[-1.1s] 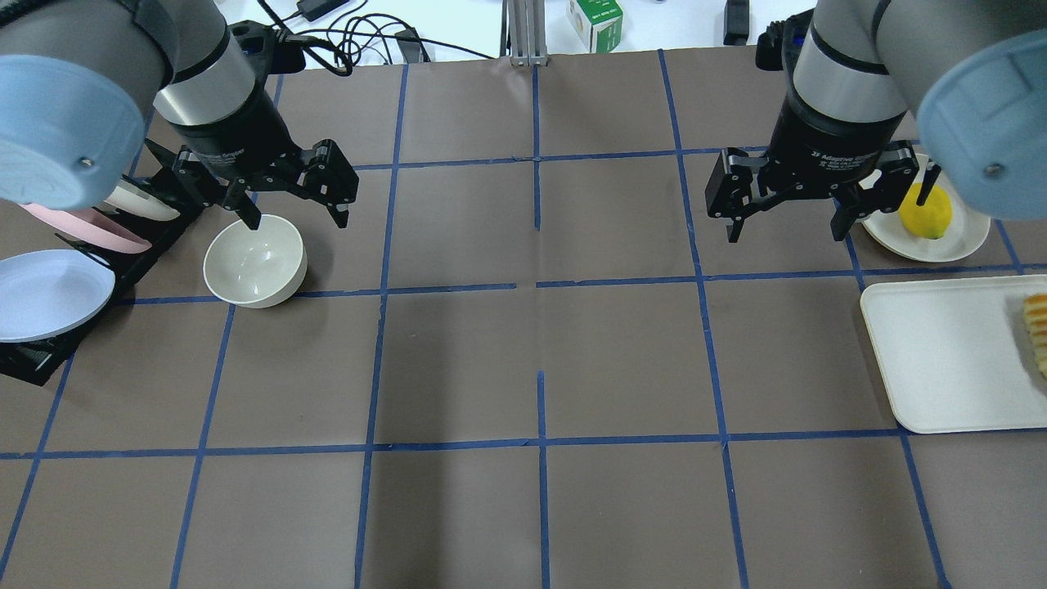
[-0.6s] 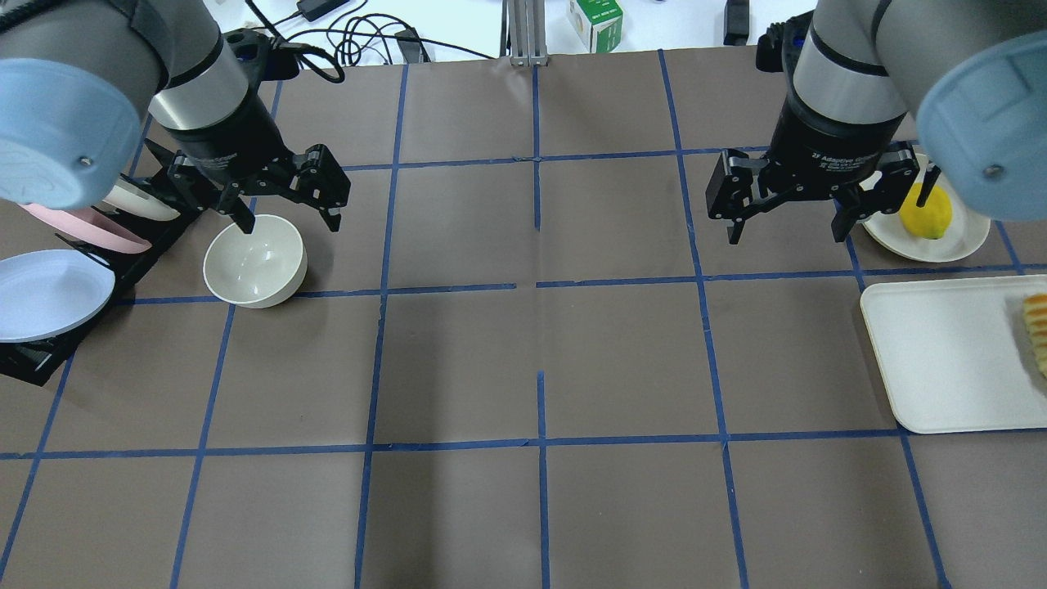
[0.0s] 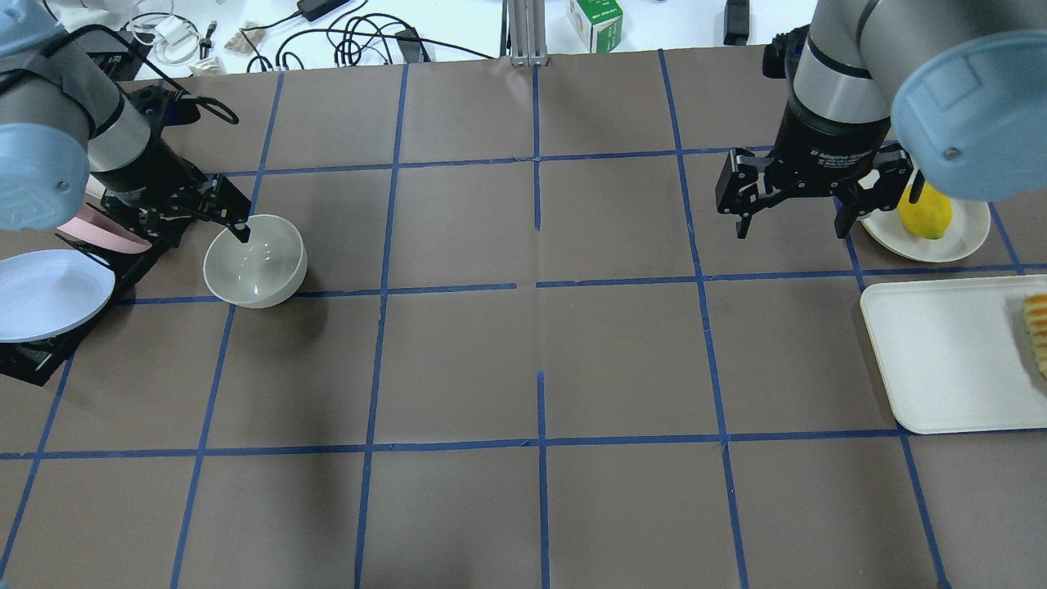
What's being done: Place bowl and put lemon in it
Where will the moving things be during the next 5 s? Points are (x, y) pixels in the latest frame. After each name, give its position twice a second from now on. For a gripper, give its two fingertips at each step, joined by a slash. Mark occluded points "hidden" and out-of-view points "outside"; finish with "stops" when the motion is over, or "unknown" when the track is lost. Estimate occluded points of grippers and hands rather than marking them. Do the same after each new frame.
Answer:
white bowl: (255, 262) (255, 262) (255, 262) (255, 262) (288, 254) (424, 244) (503, 254) (530, 260) stops
yellow lemon: (926, 211) (926, 211) (926, 211) (926, 211) (926, 211) (926, 211) (926, 211) (926, 211) (935, 194) (843, 170) (730, 192)
robot's left gripper: (183, 243)/(246, 237) (185, 261)/(240, 257) (199, 267)/(245, 267) (223, 271)/(228, 271) (240, 259)/(240, 259) (388, 256)/(388, 256) (478, 270)/(478, 270) (484, 275)/(484, 275) (448, 240)/(477, 230) (356, 201)/(424, 188) (249, 188)/(331, 186)
robot's right gripper: (744, 232)/(834, 232) (833, 202)/(912, 210) (918, 196)/(990, 189) (914, 204)/(978, 193) (901, 217)/(961, 207) (897, 221)/(955, 211) (891, 225)/(948, 216) (902, 225)/(942, 219) (908, 205)/(950, 200) (807, 176)/(853, 178) (639, 185)/(682, 196)

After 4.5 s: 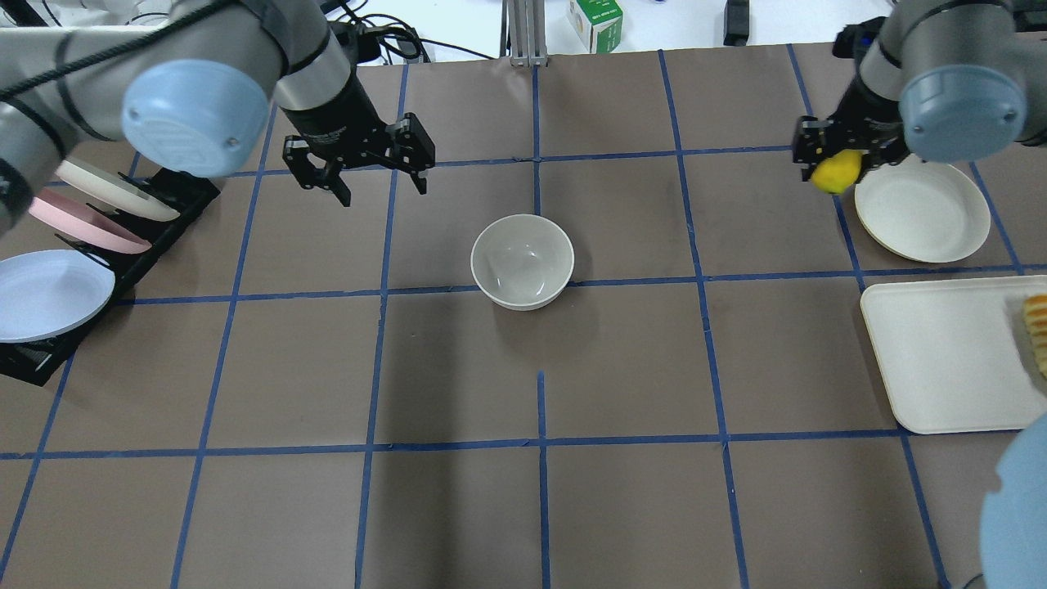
yellow lemon: (836, 169) (722, 194) (607, 219) (537, 241) (523, 255) (522, 267) stops
robot's left gripper: (347, 199)/(416, 187) (246, 188)/(328, 186) (256, 189)/(338, 189) (239, 190)/(320, 188) stops
robot's right gripper: (793, 176)/(839, 178) (628, 187)/(671, 198) (545, 220)/(585, 229) (509, 246)/(548, 254) (501, 260)/(540, 268) (503, 270)/(541, 278) (498, 268)/(546, 277) (505, 236)/(564, 248) (614, 205)/(685, 211) (700, 206)/(782, 206) (710, 205)/(794, 204)

